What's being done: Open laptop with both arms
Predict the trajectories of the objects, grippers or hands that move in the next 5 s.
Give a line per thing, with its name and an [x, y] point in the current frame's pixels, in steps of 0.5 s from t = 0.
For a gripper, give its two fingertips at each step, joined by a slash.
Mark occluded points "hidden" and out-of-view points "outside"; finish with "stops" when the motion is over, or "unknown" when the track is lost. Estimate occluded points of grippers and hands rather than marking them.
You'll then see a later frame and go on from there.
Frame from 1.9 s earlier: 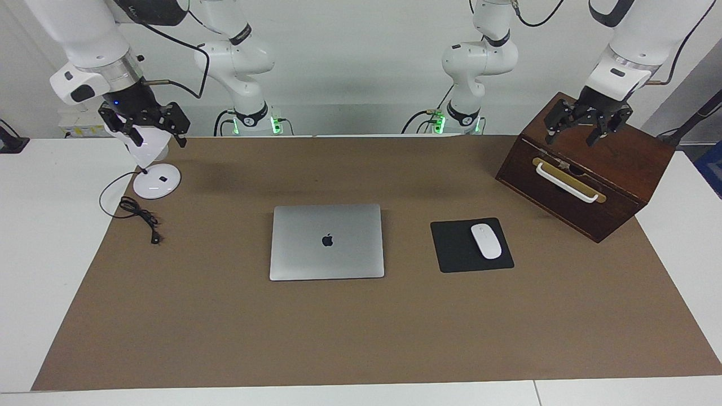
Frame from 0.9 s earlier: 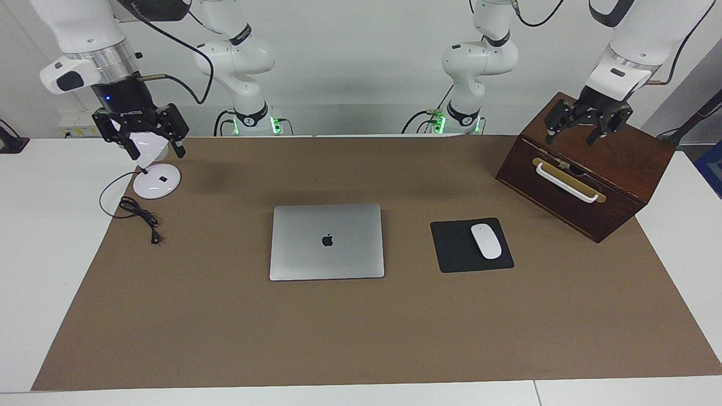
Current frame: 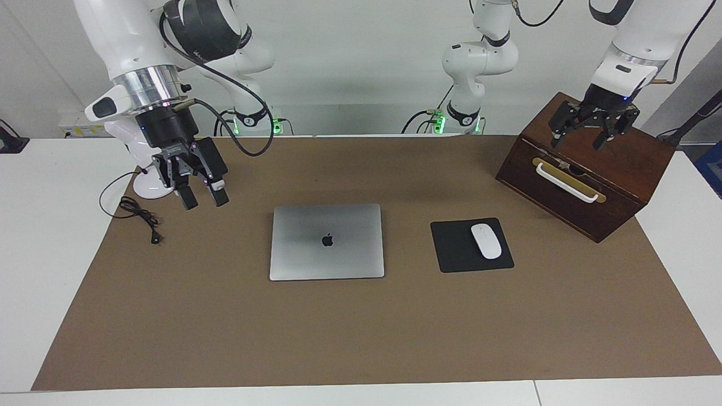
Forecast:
robot's left gripper: [557, 145]/[596, 146] [556, 148]/[595, 148] [567, 154]/[575, 154] [554, 167]/[554, 167] [509, 186]/[509, 186] [479, 190]/[479, 191] [453, 194]/[454, 194] [427, 203]/[427, 203] [403, 205]/[404, 205] [393, 202]/[393, 202] [391, 206]/[392, 206]
robot's right gripper: [193, 207]/[221, 204] [233, 217]/[238, 212] [267, 215]/[267, 215] [284, 197]/[285, 200] [294, 189]/[296, 194] [296, 181]/[300, 188] [297, 179]/[301, 186] [299, 177]/[304, 186] [295, 179]/[303, 187] [289, 183]/[298, 190] [283, 191]/[285, 199]

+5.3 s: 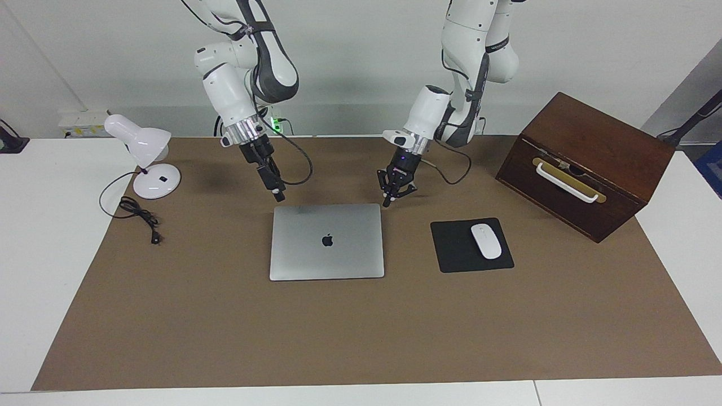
robot's left gripper: [385, 208]/[385, 208] [380, 213]/[381, 213] [380, 216]/[380, 217] [379, 220]/[379, 220] stops
robot's right gripper: [282, 191]/[282, 200] [290, 195]/[288, 205] [293, 200]/[292, 211] [294, 203]/[293, 215] [294, 203]/[293, 215] [294, 204]/[293, 216] [295, 205]/[294, 217] [292, 210]/[291, 222] [292, 213]/[290, 225] [296, 219]/[293, 230] [301, 221]/[297, 230]

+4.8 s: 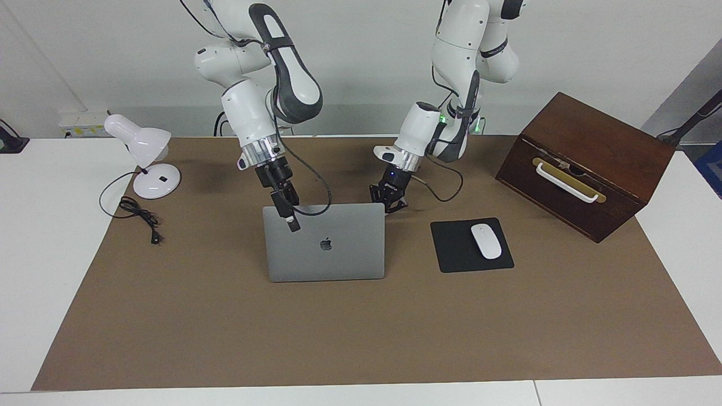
robot's left gripper: [377, 223]/[377, 223] [377, 223]/[377, 223] [377, 222]/[377, 223] [377, 223]/[377, 223] [377, 223]/[377, 223] [380, 225]/[380, 225] [392, 228]/[393, 228] [412, 217]/[412, 217] [441, 196]/[442, 196] [457, 177]/[480, 184] [496, 163]/[534, 170]
robot's right gripper: [300, 221]/[296, 230] [298, 227]/[292, 234] [286, 245]/[278, 253] [284, 257]/[276, 267] [298, 246]/[288, 252] [297, 199]/[283, 189] [238, 168]/[240, 126] [146, 182]/[194, 159] [158, 175]/[207, 166] [156, 143]/[200, 142] [155, 147]/[193, 151]

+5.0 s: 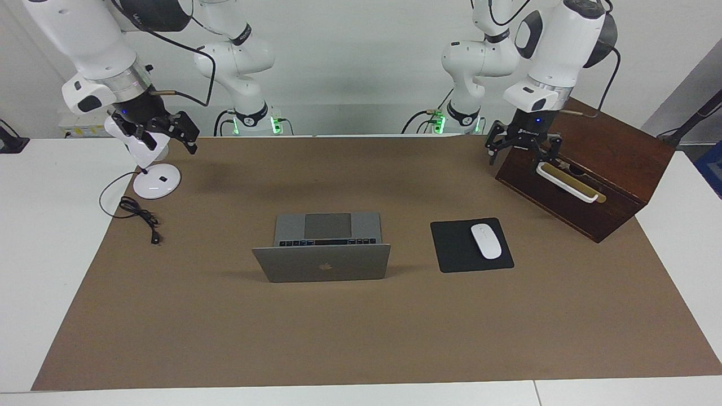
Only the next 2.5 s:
robot's left gripper: [495, 163]/[532, 171] [538, 150]/[577, 154] [556, 135]/[596, 139] [554, 140]/[593, 144] stops
robot's right gripper: [155, 147]/[192, 151] [155, 159]/[192, 163] [153, 165]/[190, 170] stops

